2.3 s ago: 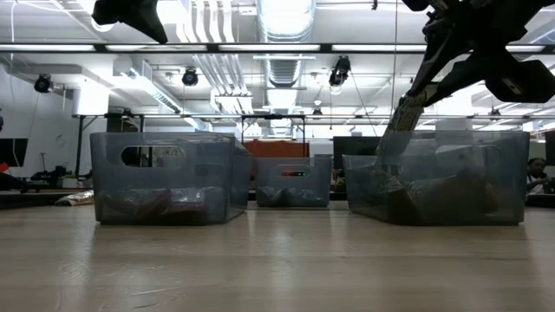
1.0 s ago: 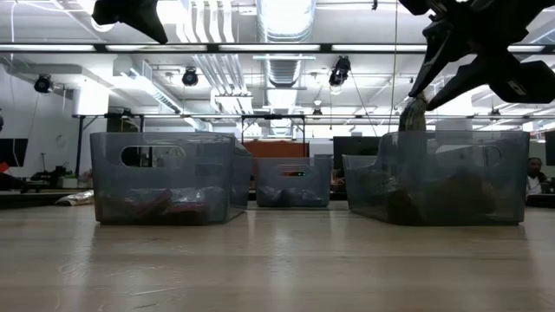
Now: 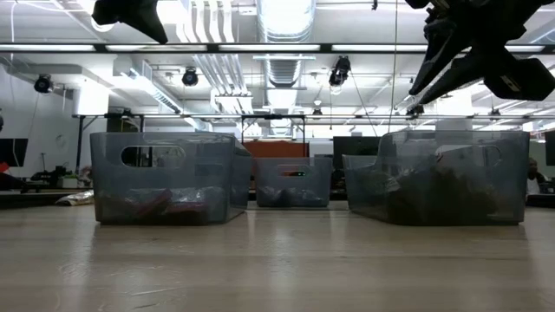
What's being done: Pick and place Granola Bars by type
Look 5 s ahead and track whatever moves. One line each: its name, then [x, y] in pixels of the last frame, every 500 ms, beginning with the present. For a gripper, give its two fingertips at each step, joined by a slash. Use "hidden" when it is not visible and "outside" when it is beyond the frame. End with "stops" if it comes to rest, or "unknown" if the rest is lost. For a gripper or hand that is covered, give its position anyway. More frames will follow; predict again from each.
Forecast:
robot's left gripper: [165, 43]/[165, 43] [165, 43]/[165, 43] [167, 41]/[167, 41] [174, 38]/[182, 32] [172, 45]/[183, 39] [168, 54]/[180, 49] [155, 81]/[169, 79] [157, 94]/[170, 93] [144, 95]/[160, 94] [125, 106]/[143, 106] [117, 117]/[137, 119]
robot's right gripper: [410, 97]/[417, 103] [412, 94]/[412, 94] [406, 56]/[406, 56] [406, 46]/[406, 46] [408, 43]/[408, 43] [407, 32]/[407, 32] [408, 32]/[408, 32] [408, 33]/[408, 33] [411, 38]/[411, 38] stops

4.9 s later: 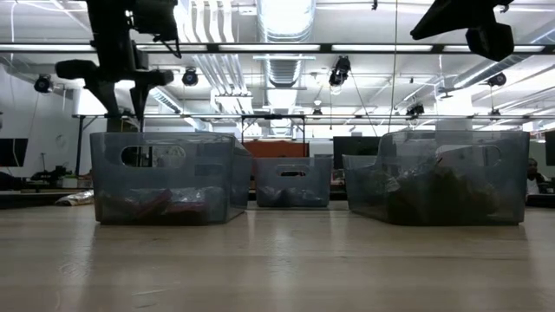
robot's left gripper: [118, 117]/[137, 119] [118, 134]/[138, 136] [112, 143]/[130, 147] [118, 163]/[136, 166] [126, 161]/[143, 164] [121, 167]/[139, 169] [120, 187]/[139, 189] [122, 190]/[140, 193] [122, 179]/[139, 183] [118, 189]/[135, 193] [120, 194]/[136, 199]
robot's right gripper: [411, 38]/[411, 38] [414, 15]/[414, 15] outside outside outside outside outside stops

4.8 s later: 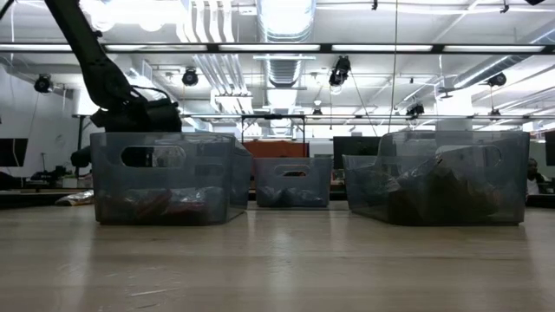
granola bar in green and red wrapper: hidden hidden hidden hidden hidden hidden hidden [196, 109] [211, 57] [218, 24] [215, 20]
robot's left gripper: [119, 194]/[136, 198] [121, 196]/[132, 199] [123, 197]/[128, 199] [123, 195]/[127, 196] [121, 193]/[124, 194] [137, 171]/[141, 171] [157, 145]/[161, 144] [184, 106]/[187, 104] [199, 48]/[201, 45] [195, 9]/[196, 5] outside

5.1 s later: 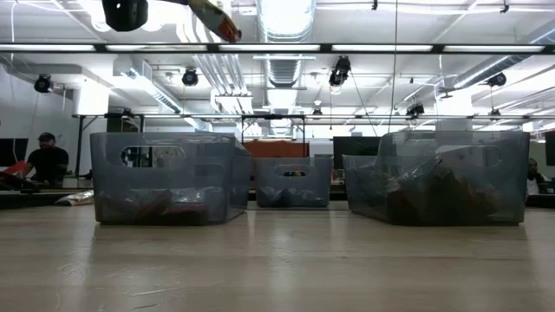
granola bar in green and red wrapper: [214, 19] [211, 40] [206, 71] [194, 108] [188, 140] [182, 162] [175, 168] [169, 171] stops
robot's left gripper: [187, 0]/outside [184, 12]/[187, 6] [189, 44]/[193, 38] [177, 82]/[182, 78] [175, 112]/[181, 109] [172, 136]/[178, 133] [158, 148]/[175, 142] [143, 146]/[165, 137] [170, 94]/[189, 81] [181, 55]/[196, 47] [187, 44]/[188, 44]

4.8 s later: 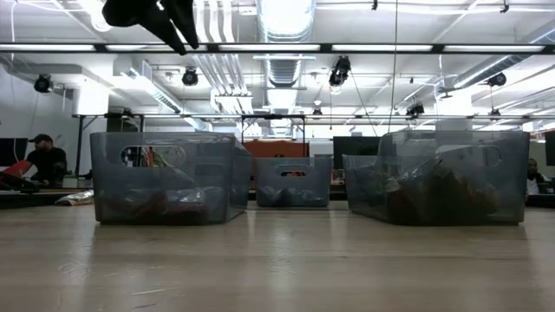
robot's left gripper: [184, 53]/[194, 48] [181, 33]/[181, 33] [167, 34]/[167, 34] [168, 27]/[168, 27] [176, 16]/[176, 16] [175, 15]/[175, 15] [174, 15]/[174, 15] [174, 15]/[174, 15] [174, 15]/[174, 15] [181, 25]/[181, 25] [185, 29]/[185, 29]
robot's right gripper: outside outside outside [419, 0]/[419, 0] [418, 12]/[418, 12] [405, 27]/[405, 27] [410, 43]/[410, 43] [425, 57]/[425, 57] [436, 62]/[436, 62] [456, 77]/[456, 77] [497, 91]/[497, 91]

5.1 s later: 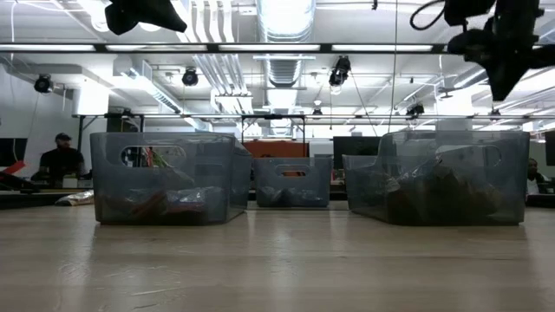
granola bar in green and red wrapper: [166, 172] [166, 172] [166, 172] [166, 172] [164, 174] [160, 180] stops
robot's right gripper: [499, 99]/[499, 99] [493, 138]/[493, 138] [509, 161]/[509, 161] [498, 170]/[518, 171] [497, 182]/[525, 180] [493, 195]/[519, 192] [491, 199]/[518, 196] [492, 206]/[519, 205] [493, 207]/[517, 206] [502, 207]/[510, 207] [503, 205]/[509, 205]

